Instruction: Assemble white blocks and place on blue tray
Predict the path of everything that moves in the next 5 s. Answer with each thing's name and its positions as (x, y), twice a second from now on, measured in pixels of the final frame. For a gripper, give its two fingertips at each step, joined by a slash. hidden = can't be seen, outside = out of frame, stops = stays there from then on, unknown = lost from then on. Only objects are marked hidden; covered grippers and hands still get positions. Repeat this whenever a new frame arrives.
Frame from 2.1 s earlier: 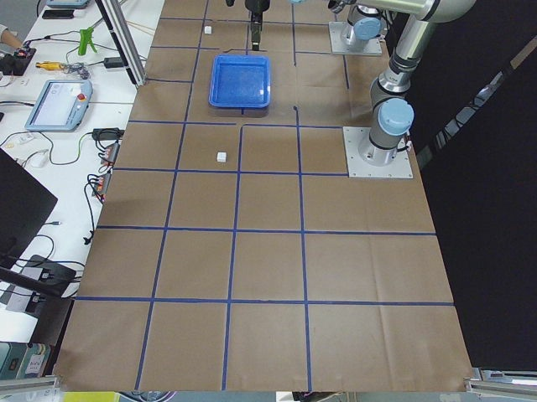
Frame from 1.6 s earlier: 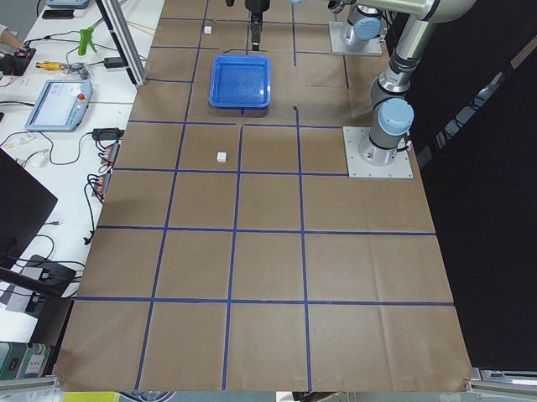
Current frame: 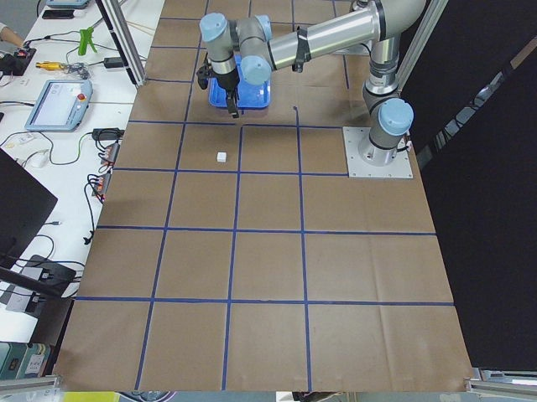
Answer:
white block: (222, 157) (222, 157) (222, 157) (221, 156) (220, 154) (218, 151) (227, 116) (236, 96) (245, 84) stops
white block: hidden (208, 30) (208, 30) (208, 30) (208, 30) (208, 30) (208, 30) (208, 30) (209, 29) (207, 25) (210, 13)
robot's left gripper: (236, 118)/(237, 102) (221, 148)/(227, 133) (219, 157)/(226, 141) (222, 160)/(227, 145) (223, 162)/(227, 150) (221, 157)/(223, 151) (223, 122)/(227, 117) (240, 89)/(246, 87) (245, 83)/(252, 83) (246, 88)/(253, 88) (242, 88)/(256, 87)
robot's right gripper: outside outside outside (227, 8)/(210, 7) (222, 23)/(206, 22) (223, 30)/(207, 29) (222, 30)/(206, 30) (220, 30)/(206, 30) (216, 30)/(209, 30) (211, 22)/(204, 21) (214, 12)/(207, 11)

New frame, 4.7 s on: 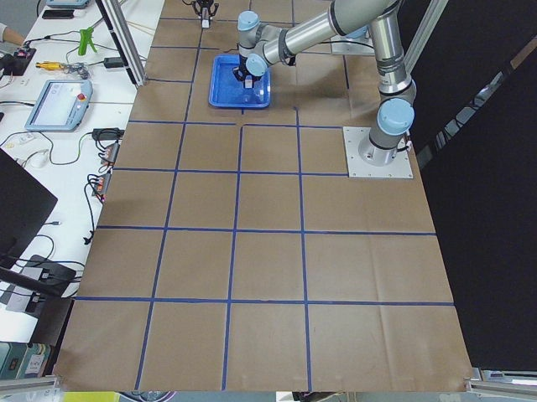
white block: (206, 23) (212, 7) (226, 24) (240, 41) (244, 56) (244, 64) (245, 72) (246, 78) stops
robot's left gripper: (246, 89)/(253, 89) (239, 82)/(258, 82) (243, 58)/(264, 56) (251, 47)/(273, 42) (256, 49)/(273, 39) (260, 49)/(265, 35) (262, 52)/(262, 36) stops
robot's right gripper: (210, 17)/(203, 16) (217, 10)/(211, 9) (234, 17)/(227, 17) (245, 40)/(238, 39) (249, 63)/(242, 62) (247, 74)/(240, 73) (250, 77)/(243, 77) (251, 79)/(244, 79) stops

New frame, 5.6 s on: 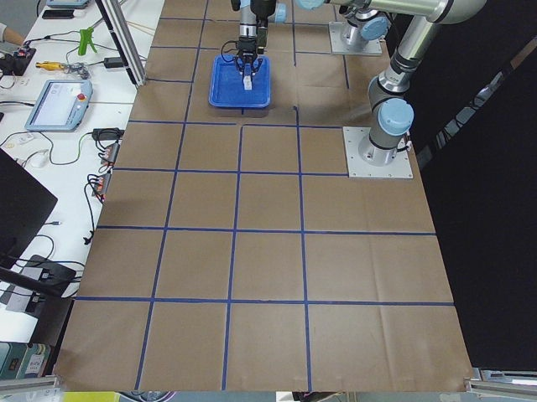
robot's right gripper: (253, 81)/(246, 80) (253, 81)/(246, 80) (253, 81)/(246, 81) (254, 82)/(247, 82) (254, 83)/(247, 82) (253, 84)/(246, 84) (255, 83)/(243, 82) (258, 81)/(240, 79) (258, 78)/(240, 76) (256, 54)/(239, 52) (252, 29)/(243, 20)

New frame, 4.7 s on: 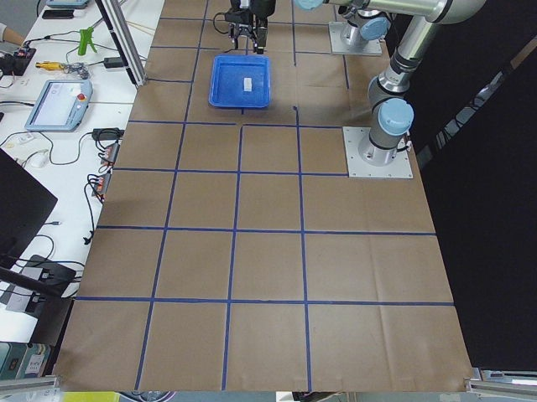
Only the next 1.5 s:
robot's right gripper: (253, 45)/(239, 40) (255, 19)/(250, 8) outside outside

